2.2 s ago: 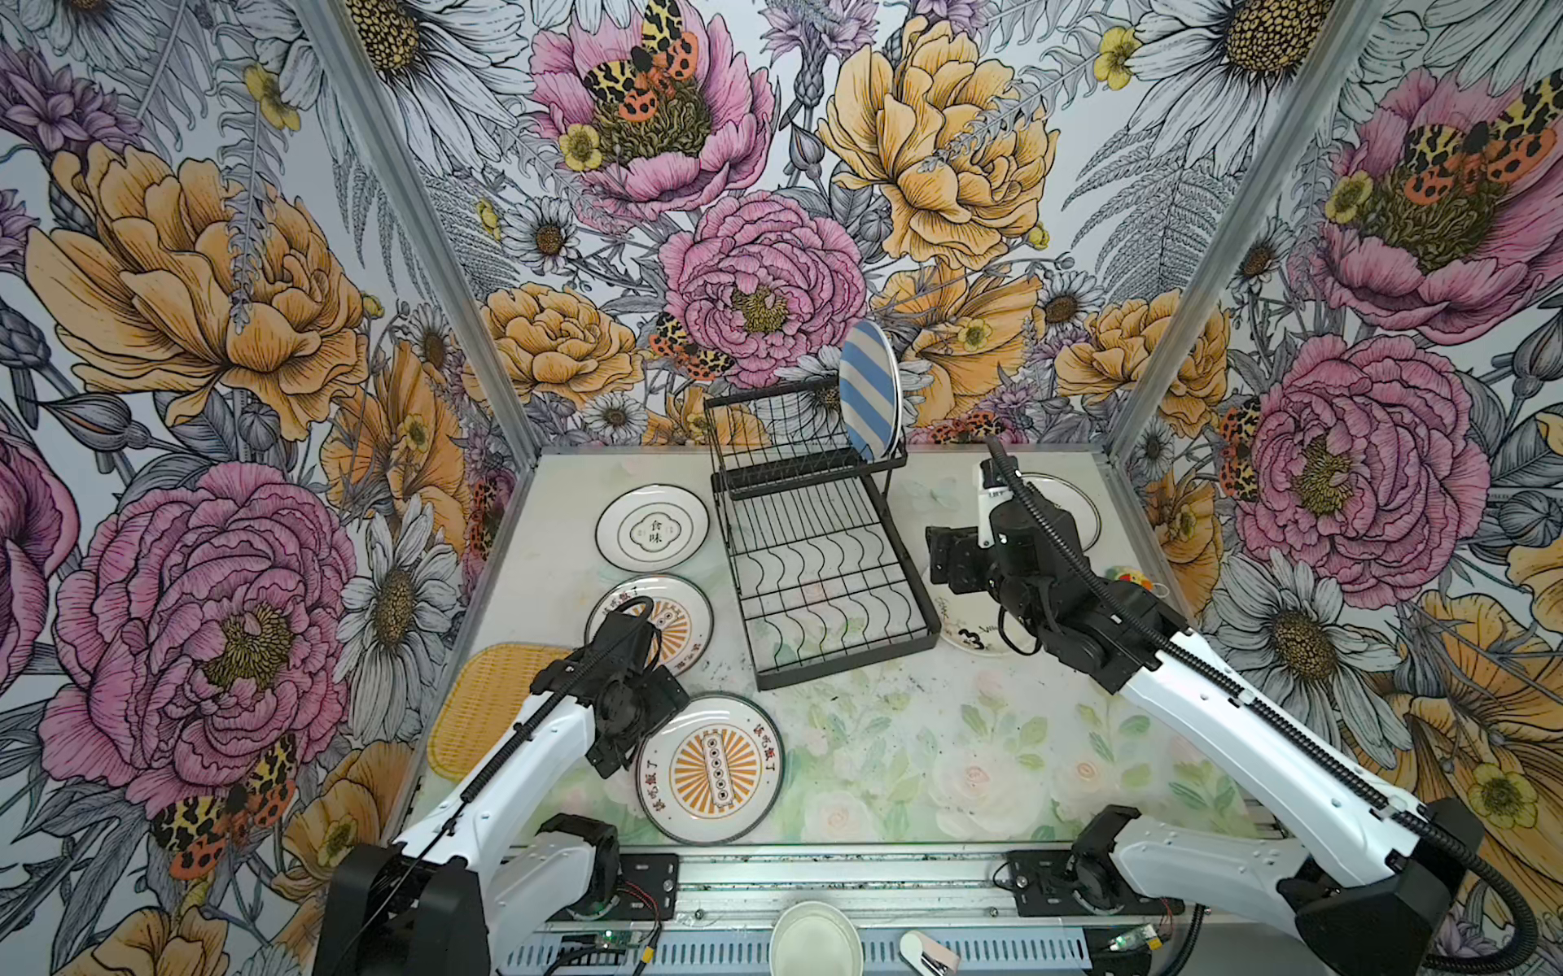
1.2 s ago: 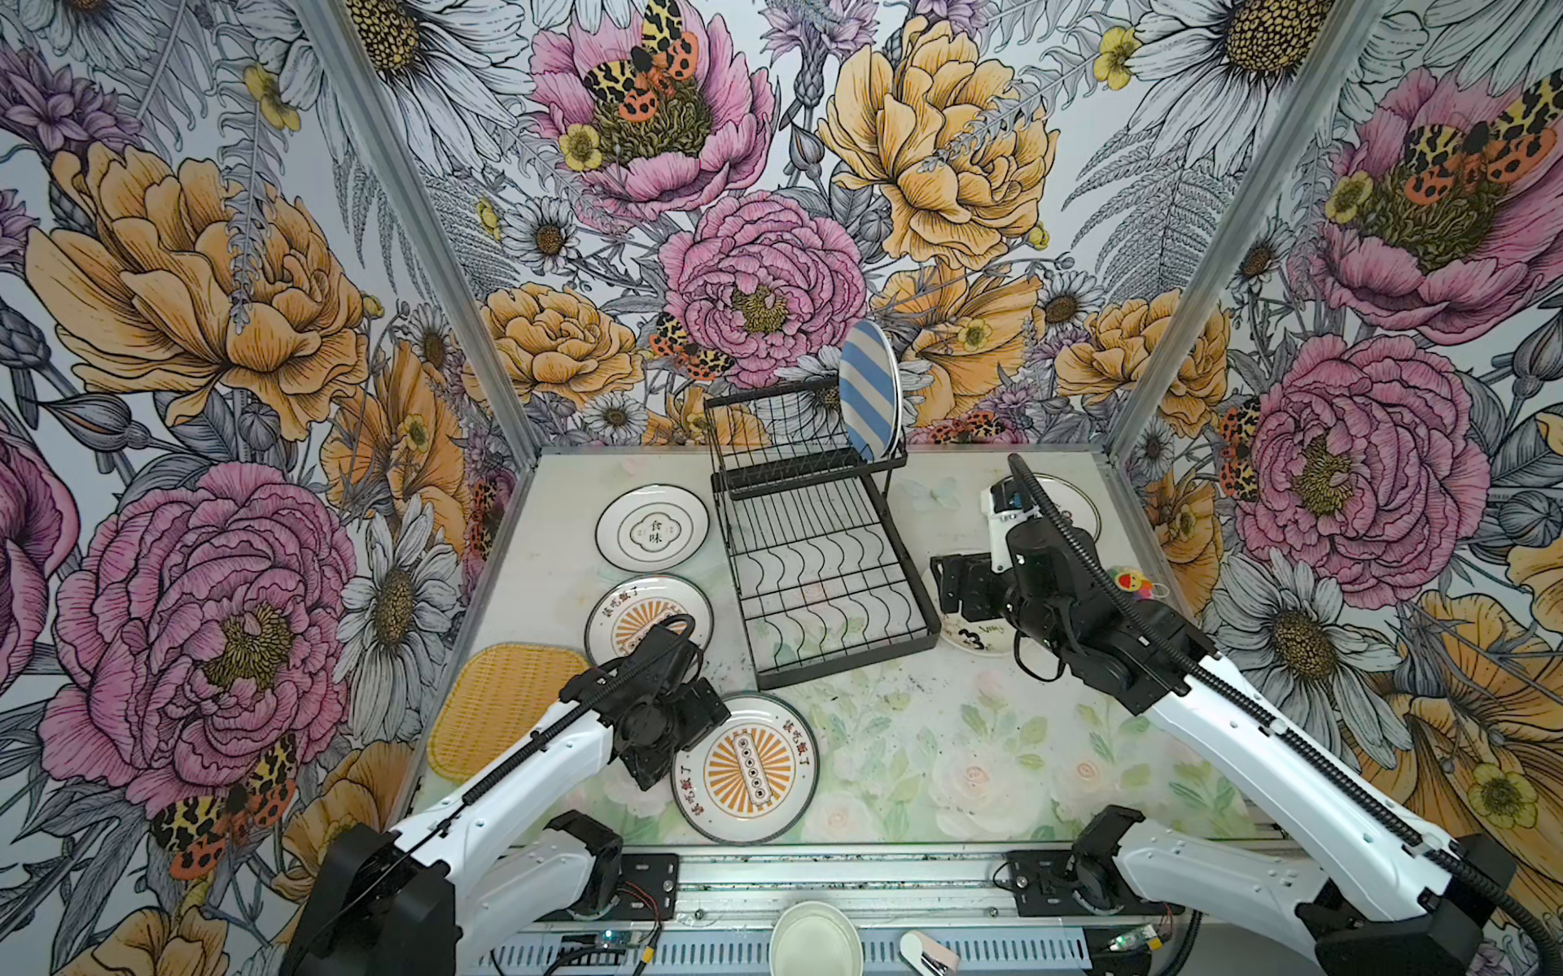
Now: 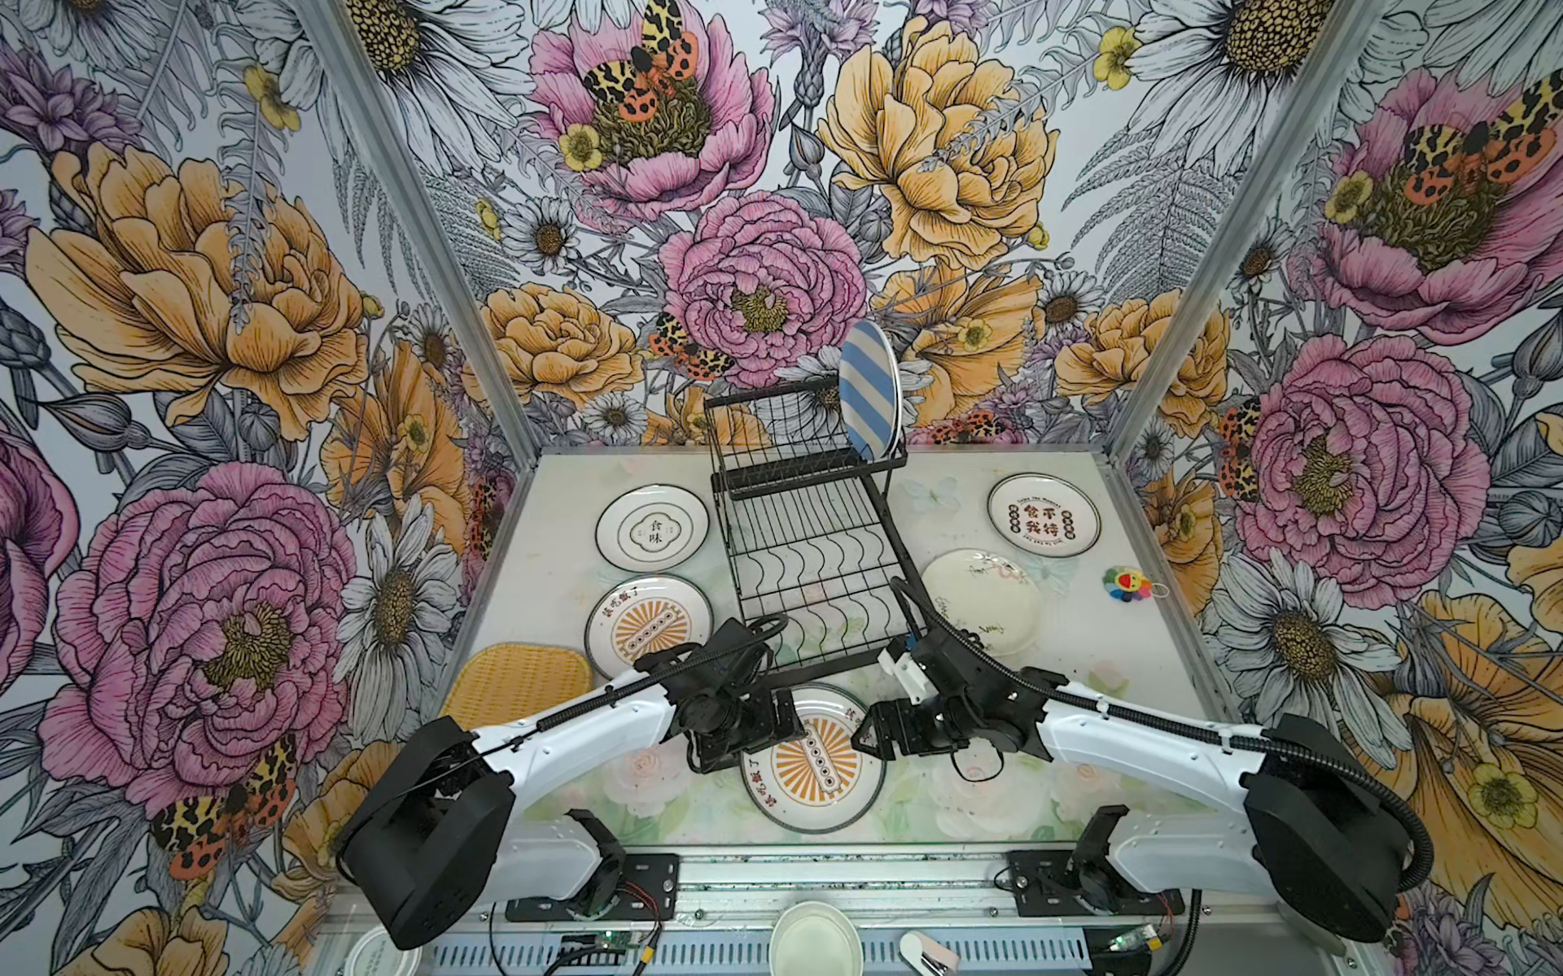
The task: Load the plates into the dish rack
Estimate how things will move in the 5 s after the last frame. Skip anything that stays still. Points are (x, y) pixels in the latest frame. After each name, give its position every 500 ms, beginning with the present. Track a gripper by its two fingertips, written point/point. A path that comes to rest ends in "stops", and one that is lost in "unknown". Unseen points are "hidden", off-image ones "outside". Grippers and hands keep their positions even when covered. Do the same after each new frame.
orange sunburst plate: (813, 756) (821, 755) (829, 757) (834, 761) (841, 755) (882, 693) (896, 540) (879, 422) (868, 387) stops
robot's left gripper: (744, 759)/(803, 735) (749, 743)/(806, 730) (764, 745)/(816, 737) (767, 745)/(818, 736) (769, 731)/(827, 718) (746, 709)/(801, 690) (724, 700)/(777, 675) (709, 692)/(761, 664) stops
robot's right gripper: (854, 743)/(896, 739) (862, 745)/(898, 745) (847, 741)/(878, 743) (846, 747)/(862, 748) (863, 744)/(868, 744) (912, 684)/(918, 684) (925, 529)/(932, 528) (905, 409)/(913, 407) (879, 369)/(886, 368) stops

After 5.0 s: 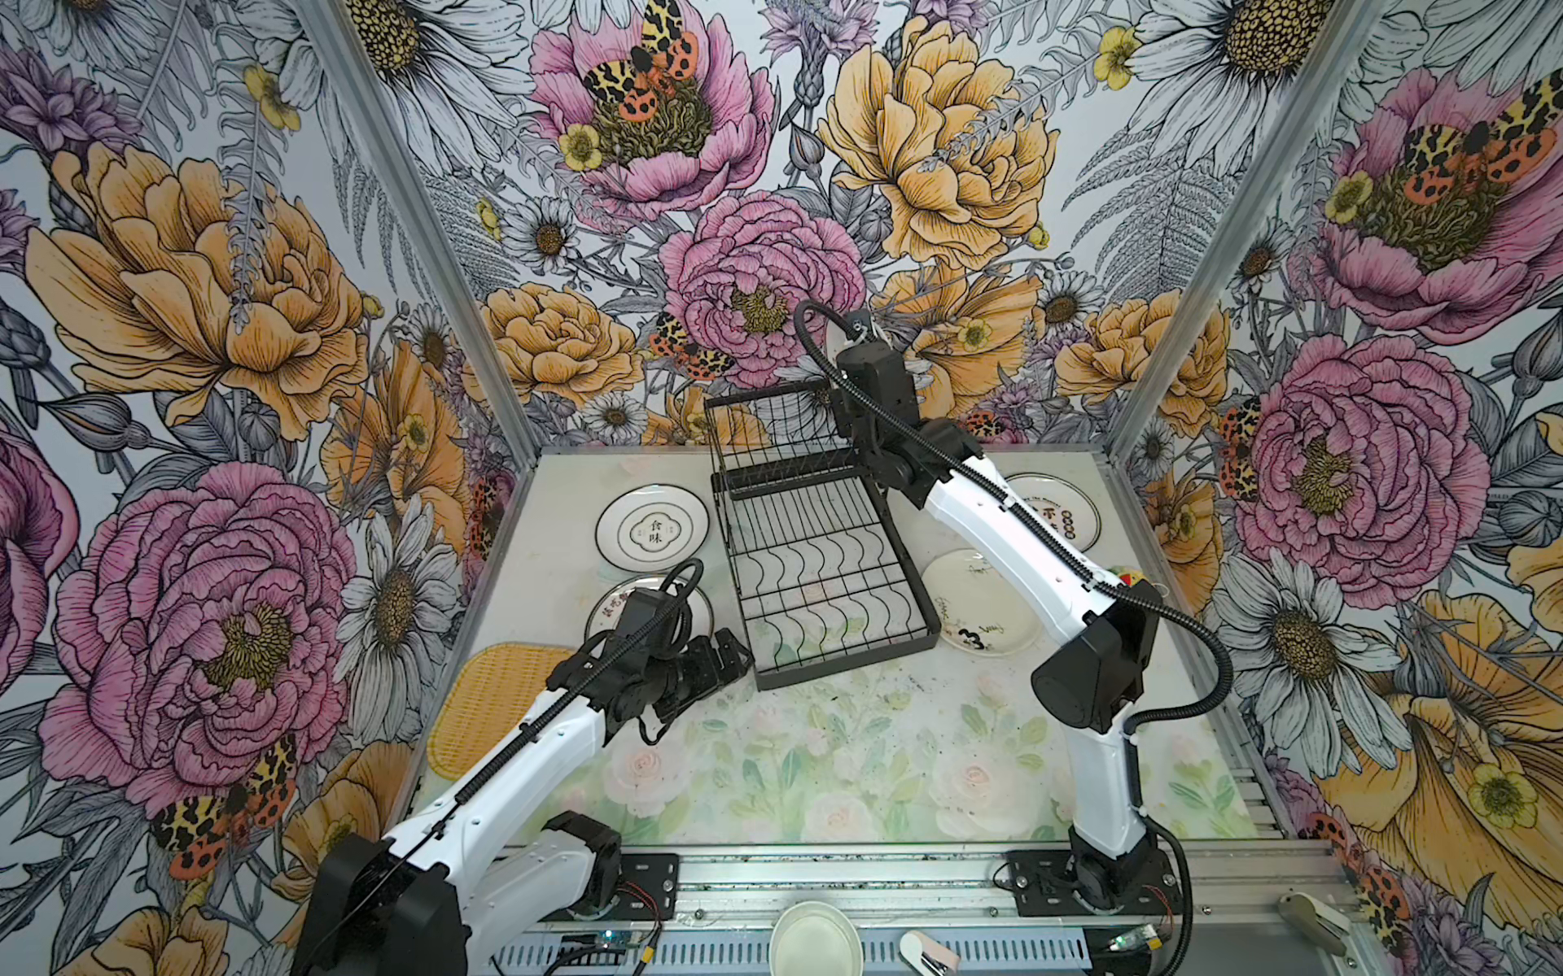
robot's right gripper: (871, 375)/(877, 374) (865, 387)/(871, 386) (858, 394)/(876, 391) (863, 392)/(899, 386) (902, 473)/(951, 467) (959, 519)/(1002, 521) (944, 516)/(980, 518) (934, 536)/(969, 535) (934, 543)/(968, 538) (937, 550)/(969, 544) (943, 561)/(974, 554)

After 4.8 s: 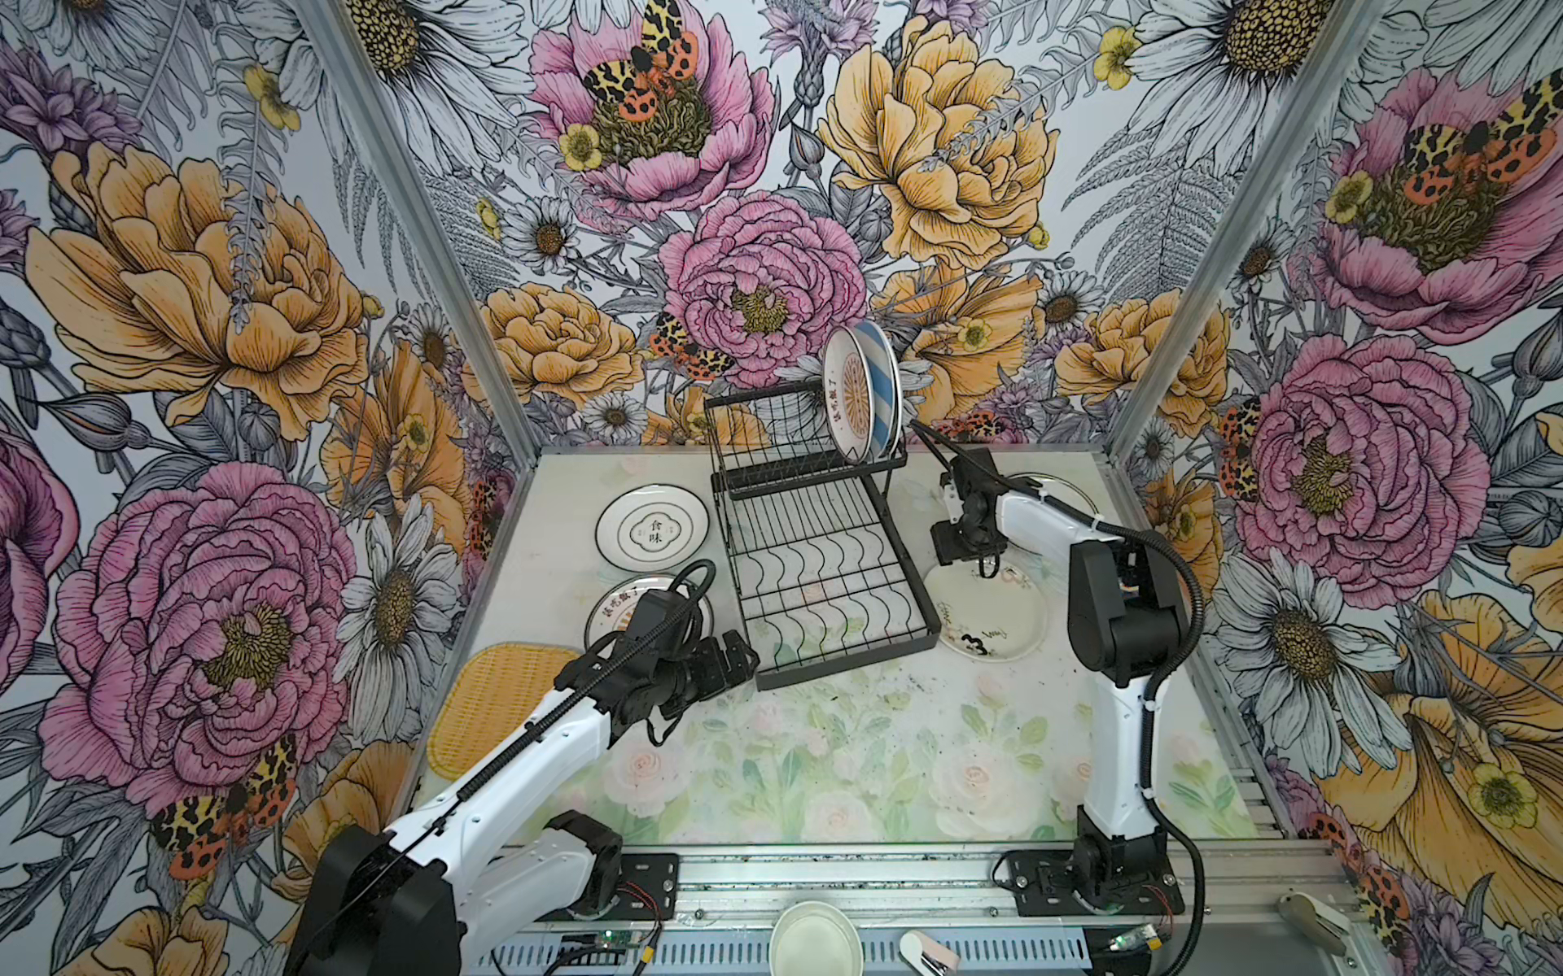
cream floral plate: (984, 608) (1001, 642) (1012, 688) (1013, 698) (1000, 705) (980, 716) (946, 734) (933, 742) (897, 737) (863, 737) (847, 739)
robot's left gripper: (705, 687)/(757, 660) (705, 686)/(757, 659) (705, 686)/(757, 659) (707, 687)/(760, 661) (707, 687)/(761, 663) (710, 688)/(763, 664) (717, 692)/(771, 669) (729, 691)/(784, 671) (741, 700)/(796, 685) (751, 713)/(806, 700) (760, 728)/(810, 719)
robot's right gripper: (940, 555)/(971, 548) (953, 583)/(985, 576) (966, 633)/(999, 626) (1025, 626)/(1075, 640) (1018, 637)/(1061, 661) (978, 658)/(1019, 680) (936, 669)/(978, 690) (961, 716)/(1005, 744) (917, 723)/(964, 738) (874, 730)/(919, 735) (889, 712)/(930, 722)

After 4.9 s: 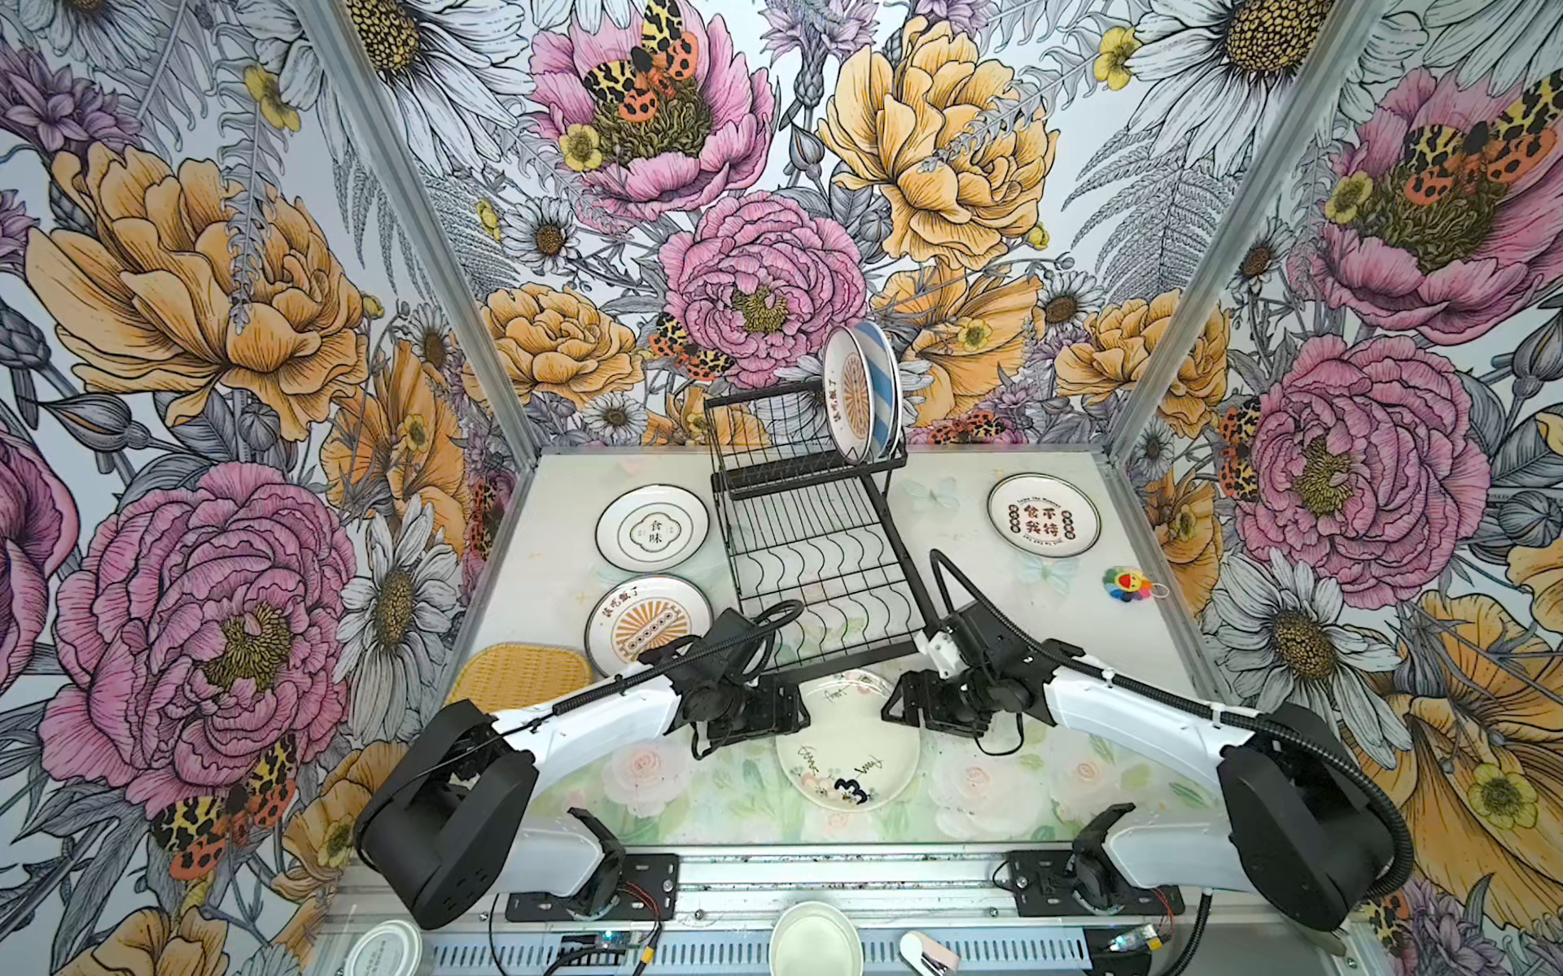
cream floral plate: (847, 739) (847, 739) (859, 740) (862, 743) (866, 746) (864, 747) (860, 747) (882, 742) (913, 647) (899, 493) (860, 413)
robot's left gripper: (756, 731)/(808, 722) (777, 722)/(821, 714) (803, 726)/(843, 722) (803, 734)/(842, 729) (806, 734)/(835, 731) (808, 733)/(836, 729) (802, 732)/(836, 726) (786, 718)/(831, 706) (766, 701)/(815, 686) (752, 698)/(802, 680) (741, 690)/(790, 669)
robot's right gripper: (883, 716)/(924, 725) (881, 715)/(920, 722) (882, 726)/(918, 731) (888, 733)/(921, 740) (889, 741)/(921, 749) (880, 744)/(905, 752) (885, 749)/(892, 752) (908, 742)/(914, 743) (939, 651)/(947, 651) (926, 501)/(936, 500) (885, 400)/(895, 397)

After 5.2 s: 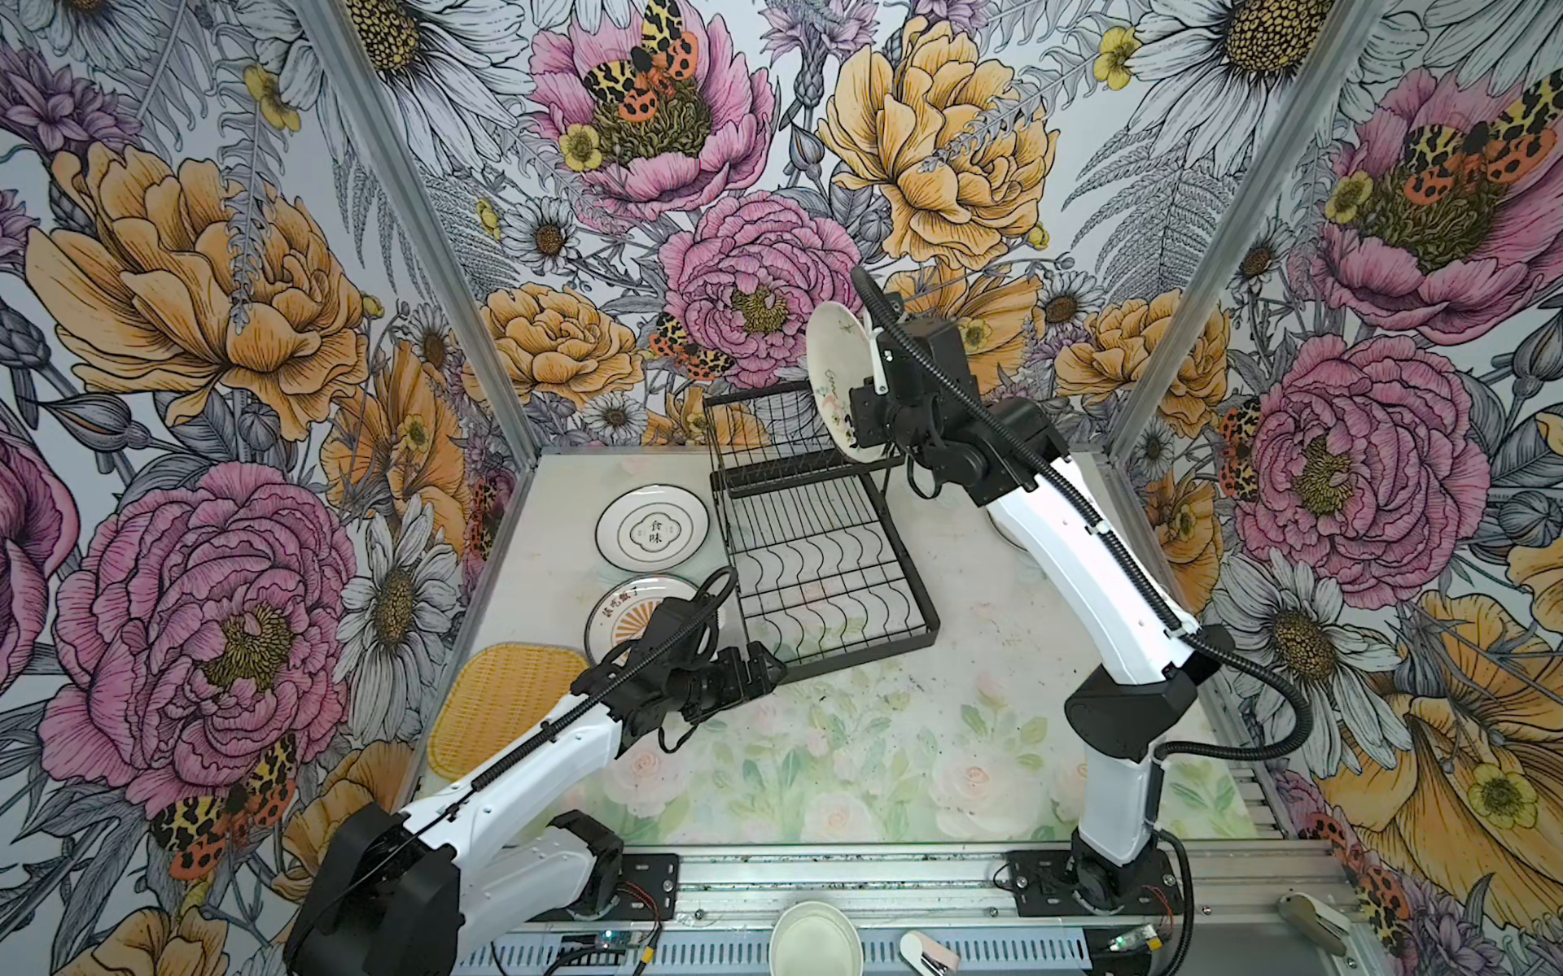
robot's left gripper: (736, 692)/(785, 670) (732, 693)/(780, 670) (727, 694)/(774, 670) (722, 700)/(769, 676) (721, 699)/(767, 675) (720, 701)/(767, 677) (707, 703)/(755, 676) (665, 674)/(715, 645) (618, 596)/(660, 574) stops
robot's right gripper: (871, 386)/(881, 383) (850, 376)/(860, 374) (846, 387)/(855, 384) (848, 393)/(857, 391) (848, 400)/(857, 399) (846, 386)/(865, 383) (848, 393)/(880, 388) (878, 438)/(922, 432) (920, 522)/(965, 520) (923, 535)/(967, 533) (928, 535)/(972, 534)

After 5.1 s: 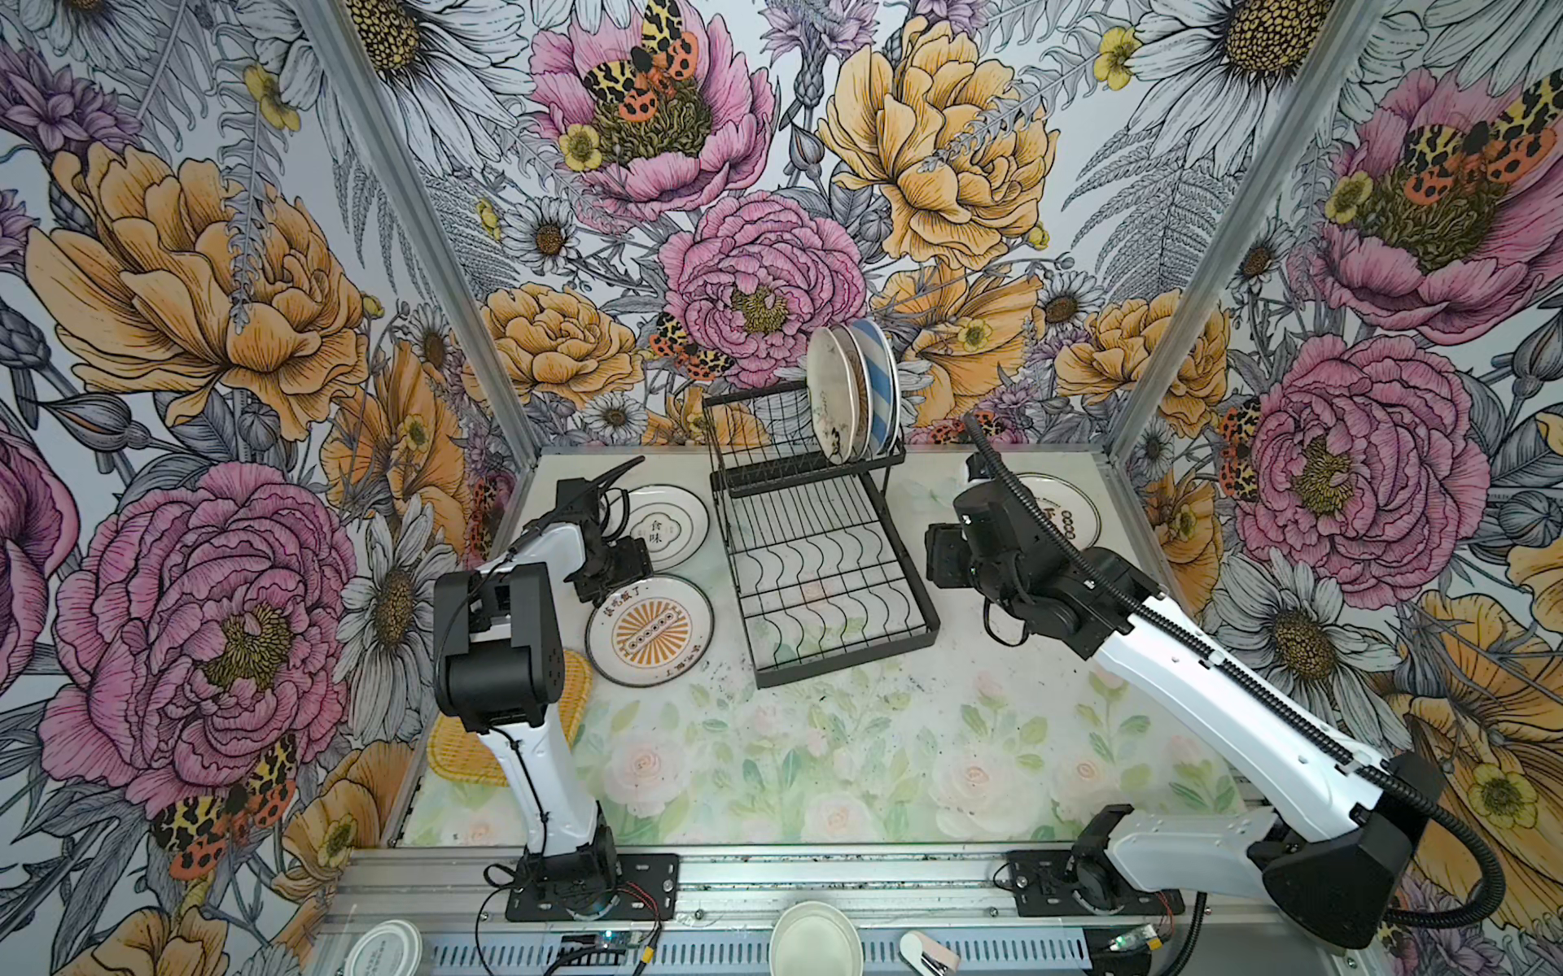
orange sunburst plate: (650, 627) (657, 637) (669, 661) (669, 661) (669, 661) (667, 669) (674, 715) (686, 756) stops
robot's left gripper: (611, 586)/(652, 570) (637, 582)/(677, 568) (661, 607)/(704, 597) (667, 585)/(703, 579) (661, 583)/(687, 580) (659, 604)/(685, 601) (666, 645)/(694, 641) (674, 677)/(722, 666) (615, 697)/(668, 657) (610, 728)/(660, 680) (626, 739)/(676, 690)

